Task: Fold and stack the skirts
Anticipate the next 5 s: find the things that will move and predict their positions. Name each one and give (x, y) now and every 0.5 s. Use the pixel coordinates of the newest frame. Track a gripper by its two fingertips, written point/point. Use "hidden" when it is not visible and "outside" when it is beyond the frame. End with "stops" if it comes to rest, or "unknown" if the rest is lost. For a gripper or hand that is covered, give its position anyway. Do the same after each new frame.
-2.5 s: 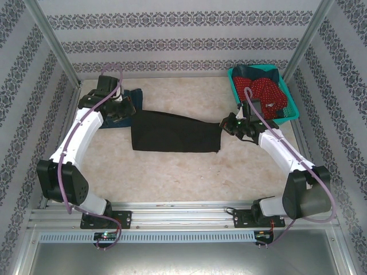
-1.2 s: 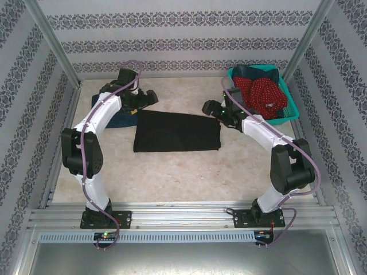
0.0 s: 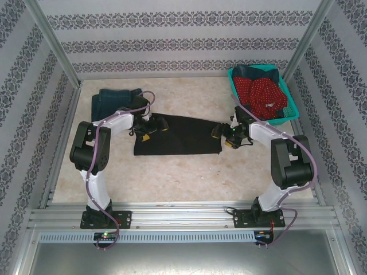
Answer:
black skirt: (175, 135) (175, 135) (178, 136) (185, 137) (181, 137) (177, 138) (174, 138) (172, 138) stops
robot's left gripper: (149, 138)/(165, 130) (149, 138)/(165, 130) (152, 140)/(167, 131) (162, 142)/(177, 133) (159, 142)/(173, 132) (147, 139)/(156, 136) (153, 146)/(155, 145) (153, 145)/(155, 145) (144, 134)/(151, 130) (132, 134)/(139, 129) (165, 131)/(170, 128)
robot's right gripper: (214, 136)/(225, 143) (207, 138)/(215, 145) (213, 138)/(213, 139) (209, 127)/(210, 127) (188, 138)/(189, 138) (189, 139)/(190, 139) (180, 134)/(181, 134) (172, 132)/(173, 132) (165, 135)/(171, 137) (156, 120)/(166, 123) (173, 122)/(173, 122)

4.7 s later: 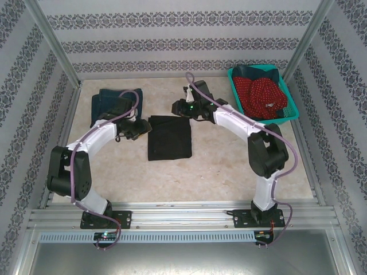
black skirt: (170, 138) (170, 138) (167, 139) (176, 131) (176, 131) (176, 131) (178, 131) (178, 132) (177, 134) (174, 137) (174, 137)
robot's left gripper: (143, 134)/(149, 130) (166, 135)/(172, 132) (159, 142)/(166, 138) (163, 121)/(175, 118) (162, 129)/(173, 125) (162, 131)/(173, 126) (164, 130)/(176, 124) (164, 130)/(177, 122) (163, 138)/(175, 128) (151, 133)/(166, 124) (143, 141)/(157, 136)
robot's right gripper: (172, 111)/(177, 112) (173, 125)/(173, 125) (185, 139)/(186, 139) (196, 125)/(202, 130) (185, 119)/(193, 122) (185, 124)/(186, 124) (196, 127)/(202, 129) (187, 126)/(187, 126) (193, 135)/(193, 135) (190, 126)/(190, 126) (182, 138)/(182, 138)

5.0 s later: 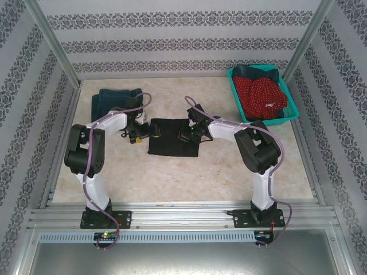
black skirt: (174, 137) (174, 137) (162, 126) (149, 114) (138, 110) (127, 109) (115, 108) stops
robot's left gripper: (142, 140)/(157, 136) (155, 140)/(159, 139) (155, 133)/(155, 133) (136, 110)/(136, 110) (113, 89)/(113, 90) (101, 107)/(101, 107) (94, 109)/(98, 109) (80, 100)/(98, 93) (120, 114)/(135, 105) (117, 101)/(132, 91) (113, 116)/(127, 104)
robot's right gripper: (181, 137)/(181, 137) (182, 139)/(182, 139) (181, 138)/(184, 140) (191, 110)/(207, 118) (194, 112)/(211, 118) (197, 114)/(215, 120) (201, 113)/(219, 119) (211, 116)/(229, 124) (236, 102)/(255, 110) (263, 99)/(283, 103) (273, 99)/(278, 102)

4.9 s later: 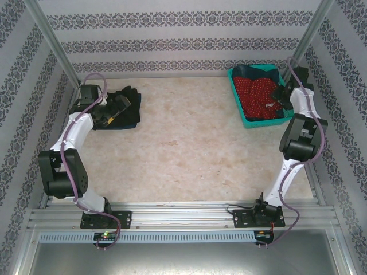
red polka-dot skirt: (260, 98) (239, 92) (218, 87) (189, 92) (188, 117) (187, 127) (189, 129) (192, 129) (192, 129) stops
robot's left gripper: (113, 117)/(127, 105) (112, 115)/(126, 103) (111, 113)/(125, 101) (110, 113)/(124, 101) (125, 116)/(141, 108) (156, 119)/(171, 114) (158, 139)/(173, 131) (167, 141)/(182, 131) (156, 141)/(170, 130) (148, 140)/(162, 128) (148, 143)/(161, 133)
robot's right gripper: (274, 97)/(281, 104) (273, 77)/(274, 78) (230, 27)/(230, 27) (205, 36)/(206, 36) (224, 112)/(241, 116) (198, 121)/(215, 128) (188, 120)/(202, 129) (205, 112)/(221, 122) (214, 138)/(223, 147) (211, 141)/(216, 147) (217, 121)/(217, 121)

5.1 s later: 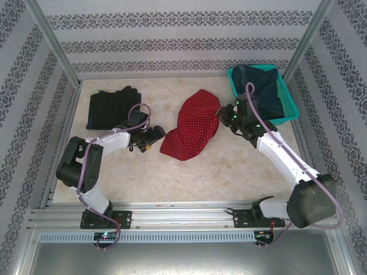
red polka-dot skirt: (193, 126) (195, 126) (196, 126) (198, 122) (201, 118) (203, 116) (199, 110) (196, 96) (194, 79) (187, 116) (186, 126)
robot's left gripper: (151, 145)/(163, 136) (158, 149)/(168, 140) (168, 153)/(175, 145) (162, 147)/(179, 148) (183, 144)/(196, 154) (176, 141)/(176, 141) (145, 79)/(146, 80) (149, 52)/(149, 52) (142, 45)/(143, 45) (137, 155)/(155, 164) (149, 132)/(168, 130)
robot's right gripper: (219, 113)/(219, 114) (213, 105)/(213, 105) (209, 98)/(209, 98) (207, 92)/(207, 92) (205, 85)/(205, 85) (211, 84)/(212, 84) (231, 68)/(231, 68) (228, 53)/(228, 53) (223, 51)/(223, 51) (211, 154)/(220, 161) (206, 130)/(221, 139)

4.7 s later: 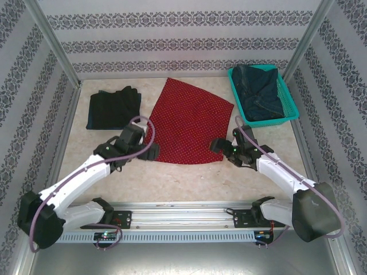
robot's left gripper: (135, 144)/(155, 149) (148, 143)/(166, 136) (140, 164)/(156, 152) (132, 169)/(145, 156) (135, 170)/(141, 163) (135, 172)/(140, 165) (137, 170)/(137, 169) (138, 167)/(138, 167) (138, 168)/(138, 168) (138, 167)/(139, 167) (140, 149)/(140, 149)
robot's right gripper: (212, 148)/(227, 157) (202, 131)/(216, 140) (203, 135)/(218, 144) (210, 136)/(224, 147) (211, 136)/(225, 148) (212, 137)/(226, 149) (214, 141)/(227, 154) (216, 155)/(223, 164) (214, 156)/(220, 163) (215, 158)/(218, 162) (220, 153)/(220, 153)

